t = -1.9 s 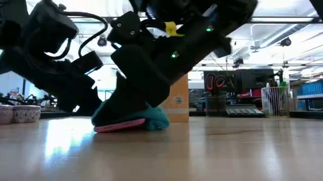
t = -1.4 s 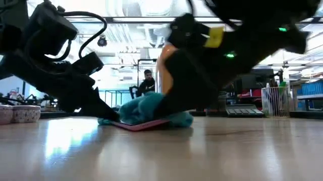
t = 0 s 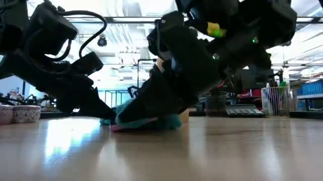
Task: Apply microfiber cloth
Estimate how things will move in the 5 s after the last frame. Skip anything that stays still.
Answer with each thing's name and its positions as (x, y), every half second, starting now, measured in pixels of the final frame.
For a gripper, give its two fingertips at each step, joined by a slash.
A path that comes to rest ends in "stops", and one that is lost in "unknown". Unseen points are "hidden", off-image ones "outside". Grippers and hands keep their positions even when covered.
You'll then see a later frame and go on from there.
teal microfiber cloth: (141, 116) (140, 115) (137, 115) (141, 115) (142, 114) (142, 114) (136, 113) (129, 111) (127, 107) (128, 112) (130, 115)
pink smartphone: (135, 124) (136, 124) (137, 123) (138, 124) (137, 124) (136, 124) (134, 123) (131, 122) (123, 124) (127, 123) (130, 123)
left gripper: (118, 122)/(116, 117) (118, 121)/(115, 117) (119, 122)/(119, 117) (118, 123)/(118, 117) (117, 123)/(118, 117) (116, 123)/(117, 117) (113, 123)/(114, 117) (107, 118)/(107, 114) (94, 103)/(88, 102) (97, 113)/(95, 110) (99, 121)/(100, 116)
right gripper: (119, 120)/(123, 117) (112, 116)/(116, 114) (124, 111)/(128, 110) (124, 118)/(128, 115) (127, 114)/(131, 111) (130, 110)/(134, 108) (122, 106)/(126, 105) (113, 99)/(117, 98) (97, 85)/(101, 83) (98, 102)/(102, 100) (99, 116)/(103, 114)

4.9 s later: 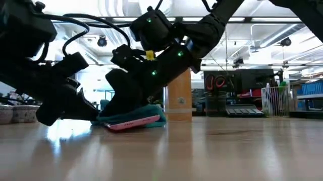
teal microfiber cloth: (130, 115) (131, 115) (132, 114) (133, 114) (135, 114) (132, 108) (131, 111) (131, 107) (132, 111) (137, 111) (129, 108)
pink smartphone: (129, 122) (134, 125) (138, 127) (142, 128) (145, 128) (145, 127) (142, 125) (141, 124) (141, 124) (138, 125) (145, 127)
left gripper: (99, 121)/(100, 115) (98, 122)/(100, 117) (97, 124)/(99, 119) (98, 125)/(99, 120) (101, 126)/(101, 120) (100, 126)/(101, 121) (105, 123)/(105, 118) (112, 118)/(112, 112) (109, 116)/(113, 110) (114, 115)/(118, 109) (112, 107)/(116, 102)
right gripper: (99, 116)/(103, 114) (98, 117)/(102, 115) (97, 119)/(101, 116) (98, 120)/(103, 117) (103, 119)/(108, 117) (110, 100)/(114, 98) (111, 112)/(115, 110) (115, 101)/(120, 99) (120, 116)/(124, 114) (119, 116)/(124, 115) (124, 100)/(129, 100)

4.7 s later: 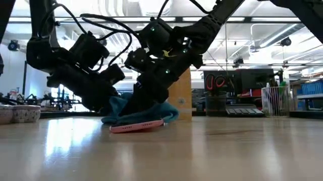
teal microfiber cloth: (139, 110) (125, 107) (126, 107) (128, 108) (131, 107) (130, 108) (130, 108) (130, 109) stops
pink smartphone: (136, 125) (148, 128) stops
orange spray bottle: (178, 81) (178, 82) (183, 82) (189, 81) (197, 80) stops
left gripper: (116, 115)/(120, 109) (110, 104)/(114, 99) (111, 98)/(113, 95) (119, 86)/(120, 83) (121, 74)/(122, 71) (121, 72)/(122, 69) (108, 93)/(112, 75) (109, 114)/(111, 94) (106, 122)/(105, 103) (103, 122)/(101, 104) (102, 122)/(100, 104)
right gripper: (118, 116)/(123, 114) (127, 96)/(132, 96) (134, 102)/(139, 102) (141, 104)/(146, 104) (145, 105)/(153, 102) (140, 92)/(150, 92) (139, 84)/(150, 87) (137, 84)/(158, 92) (135, 101)/(165, 107) (127, 110)/(159, 116) (108, 98)/(139, 106)

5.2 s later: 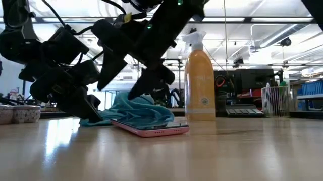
teal microfiber cloth: (129, 111) (129, 111) (129, 112) (129, 112) (129, 112) (130, 113) (135, 113) (137, 113) (127, 113) (120, 115) (122, 114)
pink smartphone: (150, 128) (163, 127) (175, 125) (188, 124) (188, 124) (190, 123) (211, 122) (213, 122) (209, 122) (204, 121) (204, 121)
left gripper: (102, 122)/(100, 104) (103, 121)/(101, 104) (103, 121)/(101, 103) (104, 121)/(102, 103) (106, 121)/(103, 102) (108, 121)/(104, 102) (108, 120)/(104, 102) (107, 121)/(102, 102) (114, 106)/(106, 97) (117, 94)/(104, 94) (111, 85)/(119, 65)
right gripper: (99, 90)/(129, 99) (114, 103)/(137, 106) (129, 116)/(146, 113) (143, 129)/(154, 120) (140, 125)/(148, 118) (138, 121)/(144, 116) (187, 125)/(189, 121) (190, 111)/(192, 108) (149, 115)/(156, 114) (146, 109)/(151, 107) (179, 80)/(182, 79)

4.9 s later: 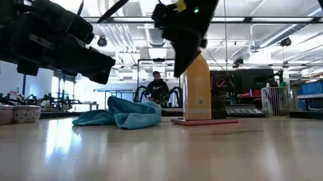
teal microfiber cloth: (121, 114) (127, 113) (133, 113) (134, 112) stops
orange spray bottle: (197, 80) (195, 81) (192, 81) (190, 83) stops
left gripper: (106, 83)/(115, 62) (131, 94)/(135, 79) (156, 104)/(154, 97) (151, 82)/(151, 77) (141, 62)/(142, 59) (113, 52)/(113, 49) (103, 51)/(103, 48) (94, 46)/(94, 42) (87, 45)/(87, 41) (88, 55)/(88, 51) (89, 63)/(89, 60)
right gripper: (176, 78)/(179, 76) (193, 89)/(196, 88) (209, 101)/(214, 99) (211, 91)/(215, 90) (216, 77)/(219, 76) (233, 49)/(236, 50) (251, 36)/(253, 38) (260, 34)/(262, 37) (259, 41)/(261, 43) (259, 44)/(261, 47) (259, 44)/(261, 47)

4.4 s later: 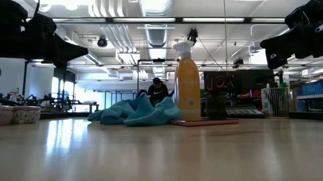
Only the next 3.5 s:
left gripper: (88, 53)/(88, 50) (89, 61)/(89, 58) (90, 69)/(90, 66) (90, 75)/(90, 72) (90, 76)/(90, 73) stops

